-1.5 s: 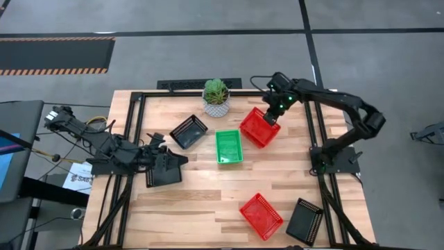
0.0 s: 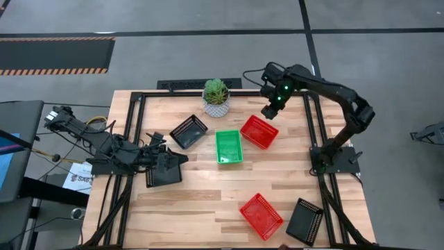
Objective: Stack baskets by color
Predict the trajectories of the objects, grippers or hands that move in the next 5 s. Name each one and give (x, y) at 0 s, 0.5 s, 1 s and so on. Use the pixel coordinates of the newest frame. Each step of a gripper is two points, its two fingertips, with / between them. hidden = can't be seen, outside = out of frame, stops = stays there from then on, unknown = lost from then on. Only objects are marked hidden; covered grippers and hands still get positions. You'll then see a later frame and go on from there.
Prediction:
red plastic basket: (262, 216) (262, 216) (262, 216) (262, 216) (262, 216) (262, 215) (262, 203) (263, 182) (263, 161) (265, 135) (263, 127)
robot's right gripper: (265, 119)/(269, 115) (278, 148)/(283, 143) (282, 189)/(287, 183) (267, 202)/(273, 195) (267, 207)/(273, 200) (269, 205)/(271, 202) (268, 206)/(272, 200) (271, 203)/(271, 202) (263, 170)/(263, 169) (269, 122)/(269, 122) (263, 117)/(264, 117)

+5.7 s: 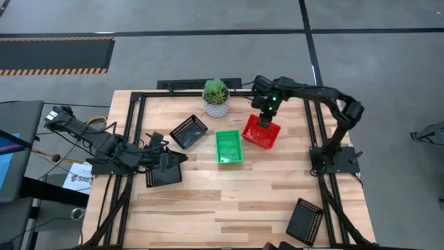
black plastic basket: (164, 172) (164, 172) (164, 172) (164, 172) (168, 174) (189, 183) (207, 188) (207, 188) (207, 188) (210, 189) (217, 190)
robot's left gripper: (186, 155)/(188, 158) (177, 172)/(179, 175) (169, 191)/(171, 194) (192, 207)/(192, 209) (171, 176)/(172, 177) (191, 192)/(191, 193) (229, 180)/(229, 181) (207, 190)/(207, 190) (181, 157)/(182, 160) (172, 156)/(174, 160) (170, 157)/(173, 161)
robot's right gripper: (261, 124)/(262, 122) (260, 110)/(263, 105) (264, 115)/(267, 110) (262, 137)/(264, 132) (263, 146)/(264, 140) (265, 154)/(267, 148) (262, 175)/(265, 169) (250, 195)/(252, 188) (224, 199)/(224, 188) (221, 188)/(225, 179) (229, 189)/(234, 180)

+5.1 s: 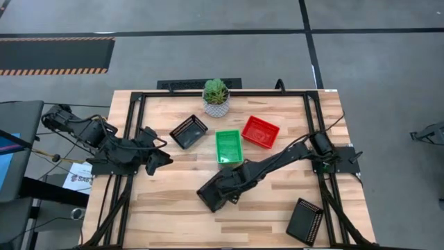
black plastic basket: (218, 190) (220, 191) (222, 191) (229, 191) (233, 190) (233, 190) (233, 190) (233, 191) stops
robot's right gripper: (234, 188)/(239, 179) (255, 175)/(262, 167) (226, 198)/(231, 190) (256, 189)/(260, 182) (254, 185)/(261, 180) (248, 195)/(258, 193) (244, 193)/(255, 192) (245, 195)/(257, 194) (245, 185)/(256, 183) (242, 186)/(253, 184) (245, 194)/(256, 193)

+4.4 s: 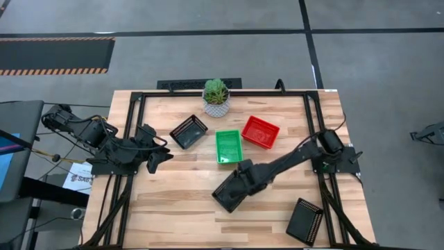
black plastic basket: (232, 191) (231, 193) (231, 194) (228, 190) (209, 172) (201, 158) (195, 143) (190, 129) stops
robot's left gripper: (170, 151)/(173, 156) (170, 151)/(173, 156) (170, 150)/(173, 155) (170, 150)/(173, 155) (157, 130)/(159, 133) (150, 118)/(152, 120) (149, 114)/(150, 115) stops
robot's right gripper: (242, 183)/(252, 180) (247, 194)/(258, 192) (243, 191)/(253, 189) (246, 187)/(247, 186) (227, 174)/(227, 173) (209, 123)/(210, 123) (201, 117)/(201, 117) (201, 122)/(201, 122) stops

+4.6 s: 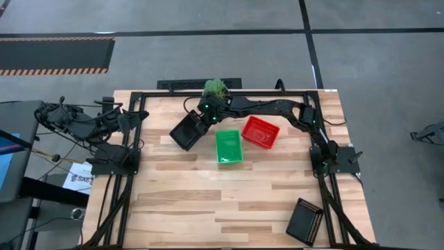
black plastic basket: (305, 222) (305, 222) (305, 222) (305, 222) (305, 222) (305, 221) (292, 209) (269, 189) (245, 169) (218, 149) (190, 130)
robot's right gripper: (199, 122)/(200, 122) (198, 122)/(200, 120) (197, 123)/(201, 119) (239, 142)/(243, 135) (292, 194)/(300, 189) (306, 207)/(313, 202) (309, 206)/(311, 205) (302, 203)/(302, 202) (267, 169)/(267, 169) (220, 132)/(220, 132) (194, 118)/(194, 118)

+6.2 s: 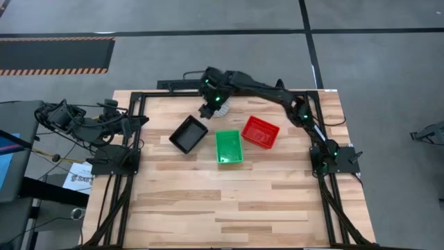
robot's left gripper: (147, 118)/(150, 119) (149, 115)/(153, 116) (181, 130)/(186, 132) (197, 119)/(203, 122) (201, 126)/(207, 129) (203, 125)/(208, 129) (177, 111)/(177, 114) (149, 121)/(145, 129) (159, 130)/(156, 137) (161, 137)/(158, 143) (171, 148)/(169, 154)
robot's right gripper: (199, 119)/(202, 116) (217, 97)/(219, 93) (253, 107)/(253, 101) (273, 130)/(274, 123) (277, 141)/(277, 134) (277, 142)/(277, 134) (273, 143)/(272, 134) (281, 132)/(281, 126) (298, 124)/(297, 120) (285, 135)/(286, 131) (279, 141)/(280, 136)

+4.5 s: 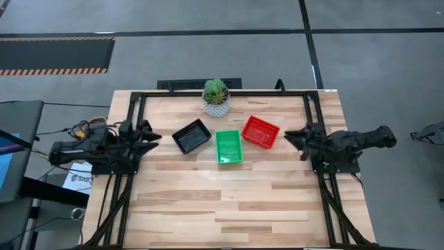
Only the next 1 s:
robot's left gripper: (161, 137)/(158, 143) (171, 148)/(169, 154) (173, 145)/(171, 150)

